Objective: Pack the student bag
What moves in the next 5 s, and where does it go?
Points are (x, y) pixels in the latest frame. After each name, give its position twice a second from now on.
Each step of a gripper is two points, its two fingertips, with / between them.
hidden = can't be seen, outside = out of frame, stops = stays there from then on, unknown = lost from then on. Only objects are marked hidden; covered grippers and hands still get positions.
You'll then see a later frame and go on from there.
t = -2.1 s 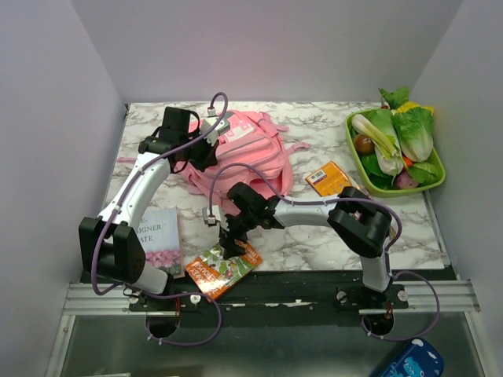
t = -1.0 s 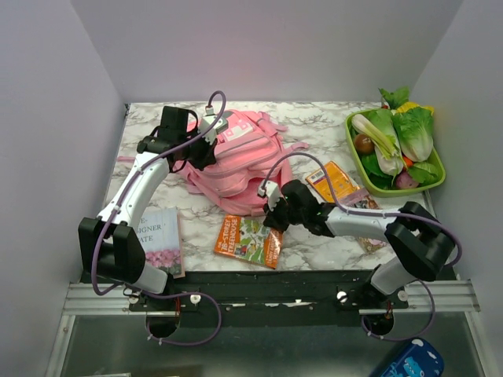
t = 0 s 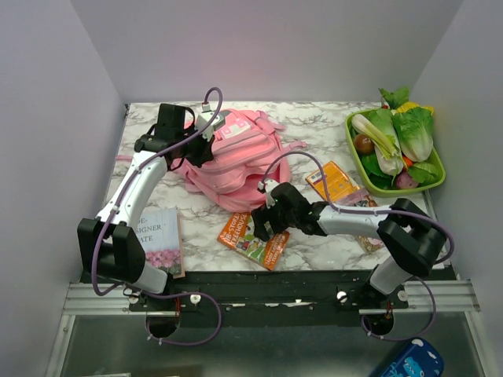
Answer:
pink backpack: (235, 159) (233, 159) (232, 159) (230, 158) (228, 158) (226, 159) (222, 161) (220, 163) (217, 165) stops
orange and green Treehouse book: (253, 240) (233, 234) (245, 238) (264, 220) (288, 191) (297, 186) (287, 185) (273, 182) (255, 182) (243, 182) (243, 182)
robot's left gripper: (212, 156)/(212, 156) (210, 155)/(210, 155) (208, 154)/(208, 154) (208, 154)/(208, 154) (208, 154)/(208, 154) (208, 154)/(208, 154) (210, 161)/(210, 161) (212, 164)/(212, 164) (214, 165)/(214, 165) (215, 170)/(215, 170) (217, 170)/(217, 170)
robot's right gripper: (255, 233)/(273, 220) (251, 221)/(251, 221) (258, 234)/(258, 234) (277, 197)/(277, 197) (301, 164)/(301, 164) (302, 172)/(302, 172) (302, 173)/(302, 173) (290, 161)/(290, 161) (262, 158)/(262, 158) (267, 184)/(282, 192) (266, 184)/(266, 184)

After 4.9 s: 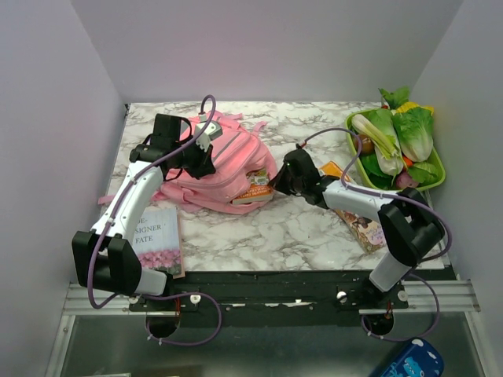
pink backpack: (215, 166) (215, 168) (219, 175) (220, 177) (221, 178) (223, 180) (223, 180) (221, 179) stops
orange and green Treehouse book: (243, 182) hidden hidden hidden (226, 189) stops
robot's left gripper: (216, 170)/(216, 170) (222, 173)/(222, 173) (219, 183)/(219, 183) (216, 187)/(216, 187) (218, 165)/(225, 182) (220, 168)/(229, 181) (228, 176)/(228, 176) (219, 161)/(219, 161) stops
robot's right gripper: (270, 184)/(270, 184) (247, 179)/(253, 182) (255, 179)/(263, 186) (252, 161)/(258, 168) (242, 155)/(249, 159) (235, 157)/(243, 160) (234, 164)/(248, 166) (297, 148)/(317, 155) (320, 161)/(342, 164) (330, 165)/(354, 169) (312, 172)/(334, 178)

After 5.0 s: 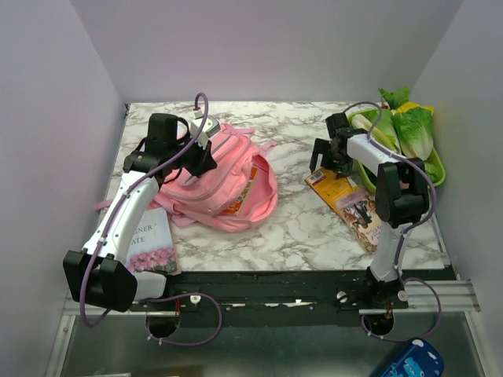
yellow-orange paperback book: (332, 186) (318, 190) (312, 191) (312, 189) (311, 186) (313, 185) (311, 186) (308, 190) (299, 193) (294, 191) (289, 179)
robot's left gripper: (216, 163)/(216, 163) (213, 164)/(213, 164) (210, 164)/(210, 164) (210, 164)/(210, 164) (208, 163)/(208, 163) (203, 162)/(203, 162) stops
robot's right gripper: (312, 172)/(335, 178) (291, 168)/(309, 180) (306, 159)/(327, 168) (311, 207)/(333, 214) (293, 205)/(300, 208) (275, 155)/(295, 163) (312, 156)/(334, 161) (311, 172)/(328, 176) (308, 187)/(323, 191) (312, 194)/(312, 194) (305, 177)/(305, 177)

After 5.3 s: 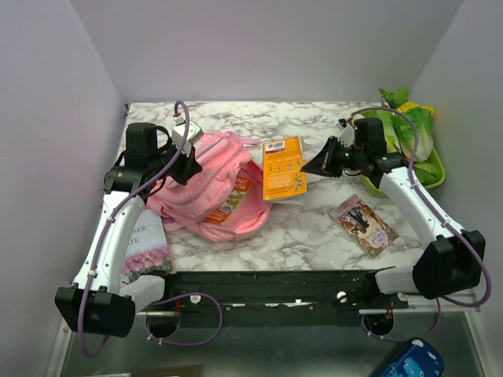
yellow-orange paperback book: (284, 169) (264, 203) (240, 197) (231, 190) (230, 190) (230, 190) (230, 189) (229, 187) (228, 184) stops
pink and brown illustrated book: (364, 225) (364, 225) (364, 225) (364, 225) (364, 225) (364, 225) (359, 224) (342, 217) (324, 210) (313, 201) (305, 193)
robot's left gripper: (201, 166)/(201, 166) (203, 167)/(203, 167) (204, 168)/(204, 168) (204, 169)/(204, 169) (204, 169)/(204, 169) (204, 169)/(204, 169) (204, 170)/(204, 170) (205, 166)/(205, 166) (199, 160)/(199, 160) (196, 159)/(196, 159) (194, 159)/(194, 159)
robot's right gripper: (303, 169)/(303, 169) (282, 205)/(282, 205) (261, 185)/(261, 185) (275, 167)/(290, 181) (343, 199)/(363, 217) (369, 215)/(386, 235) (362, 222)/(377, 244) (354, 224)/(368, 246) (320, 216)/(339, 229) (301, 193)/(324, 200) (292, 201)/(307, 220)

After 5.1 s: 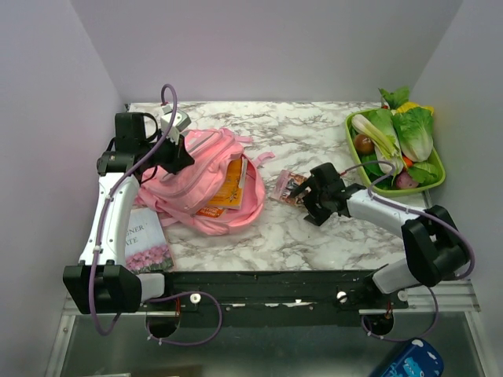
robot's right gripper: (291, 197)/(305, 217) (291, 190)/(302, 212) (322, 195)/(335, 215) (324, 198)/(333, 211) (326, 205)/(326, 205) (318, 177)/(318, 177) (306, 156)/(325, 163) (300, 156)/(320, 163) (305, 157)/(318, 163) (300, 159)/(314, 166) (282, 170)/(298, 174)

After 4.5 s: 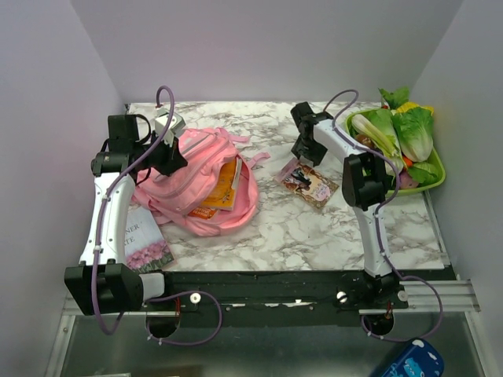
pink and brown illustrated book: (307, 183) (301, 192) (301, 197) (301, 202) (300, 199) (295, 193) (288, 188) (280, 184) (276, 184) (262, 177) (258, 175)
robot's right gripper: (300, 159)/(314, 166) (281, 171)/(297, 174) (285, 186)/(307, 188) (301, 210)/(315, 226) (308, 195)/(317, 214) (313, 185)/(325, 202) (313, 188)/(314, 189) (307, 171)/(307, 171) (287, 181)/(298, 192) (271, 173)/(281, 183) (262, 168)/(271, 176)

